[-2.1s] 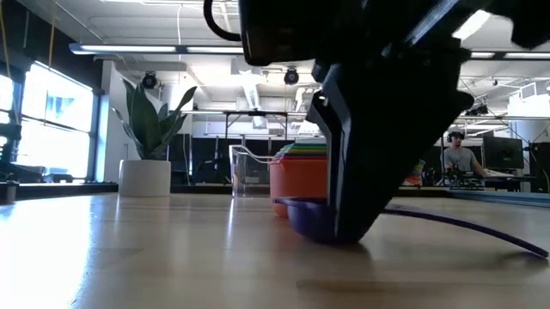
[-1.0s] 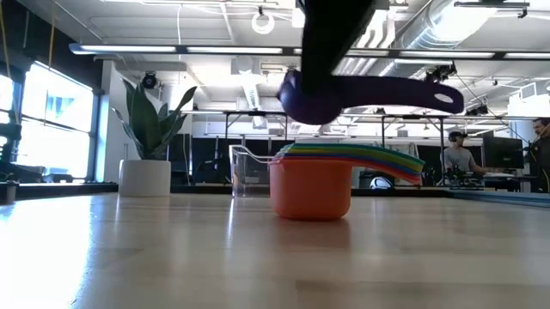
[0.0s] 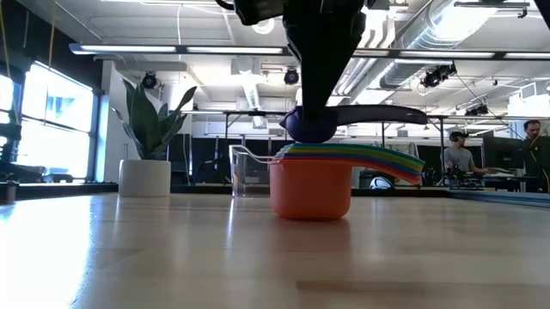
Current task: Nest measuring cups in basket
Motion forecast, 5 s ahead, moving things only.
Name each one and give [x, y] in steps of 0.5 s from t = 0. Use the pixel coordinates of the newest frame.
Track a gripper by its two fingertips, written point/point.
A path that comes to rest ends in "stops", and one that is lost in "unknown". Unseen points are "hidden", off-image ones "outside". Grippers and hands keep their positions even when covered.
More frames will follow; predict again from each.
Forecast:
purple measuring cup: [339, 121] [339, 126] [339, 153] stops
robot's left gripper: outside outside outside outside outside outside [169, 16]/[168, 11] [189, 19]/[189, 15] [191, 17]/[192, 12] stops
robot's right gripper: [312, 124]/[312, 124] [311, 129]/[311, 129] [312, 130]/[312, 130] [313, 46]/[315, 47] outside [377, 20]/[379, 22] [406, 39]/[408, 41] [396, 30]/[402, 44] [363, 2]/[370, 32] [349, 12]/[358, 49] [339, 13]/[353, 54]

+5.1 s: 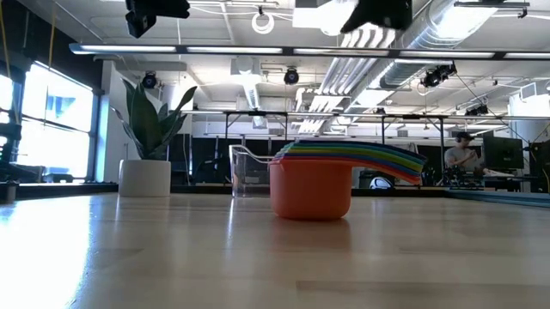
purple measuring cup: [339, 153] [339, 153] [339, 153] [339, 153] [339, 153] [338, 153] [336, 153] [335, 153] [333, 153] [326, 153] [321, 153]
stack of colorful measuring cups with orange outer cup: [328, 178] [328, 178] [328, 178] [328, 178] [328, 178] [328, 178] [327, 178] [325, 178] [323, 178] [316, 178] [311, 177]
robot's right gripper: outside/[345, 37] [343, 55]/[354, 77] [352, 90]/[364, 106] [349, 117]/[361, 131] [350, 133]/[362, 143] [349, 146]/[362, 154] [349, 151]/[363, 158] [349, 166]/[364, 171] [350, 185]/[365, 185] [352, 185]/[362, 185] [355, 185]/[365, 185]

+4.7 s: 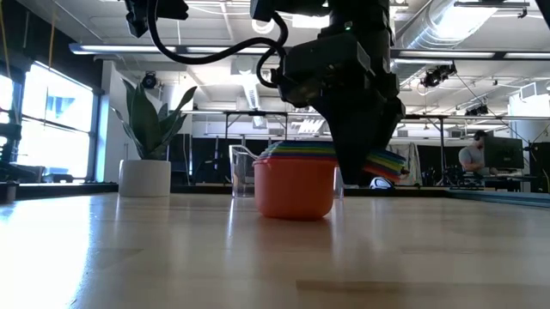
purple measuring cup: [321, 153] [321, 153] [317, 154] [305, 154] [295, 154] [290, 156] [290, 159] [286, 156] [278, 146] [272, 133] [278, 107]
stack of colorful measuring cups with orange outer cup: [311, 178] [310, 177] [308, 177] [298, 175] [289, 173] [285, 174] [286, 176] [282, 172] [273, 161] [267, 147] [272, 117]
robot's right gripper: [352, 185]/[363, 185] [353, 185]/[363, 185] [349, 185]/[359, 185] [336, 185]/[345, 184] [317, 172]/[325, 172] [313, 175]/[320, 175] [314, 177]/[320, 178] [312, 177]/[317, 178] [309, 176]/[315, 176] [289, 144]/[294, 146] [291, 119]/[295, 121]

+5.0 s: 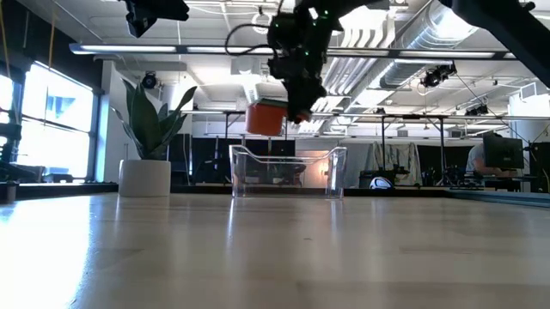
purple measuring cup: [278, 107] [286, 150] [295, 166] stops
stack of colorful measuring cups with orange outer cup: [272, 117] [283, 161] [292, 176] stops
robot's left gripper: [189, 17]/[189, 12] [192, 26]/[193, 22] [194, 32]/[195, 29] [194, 31]/[195, 27] [187, 14]/[187, 9] [154, 8]/[153, 3] [142, 35]/[140, 31] [144, 80]/[142, 77] stops
robot's right gripper: [291, 119]/[295, 121] [301, 161]/[303, 162] [313, 178]/[315, 178] [310, 177]/[315, 177] [299, 144]/[306, 146] [249, 65]/[258, 78] outside/[236, 1] outside outside [430, 13]/[426, 30] [437, 65]/[433, 84]

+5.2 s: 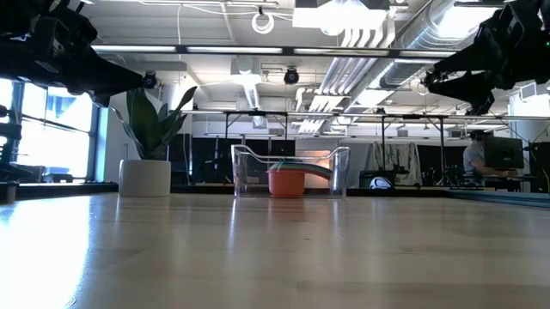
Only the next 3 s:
robot's right gripper: [434, 70]/[429, 90] [431, 76]/[423, 99] stops

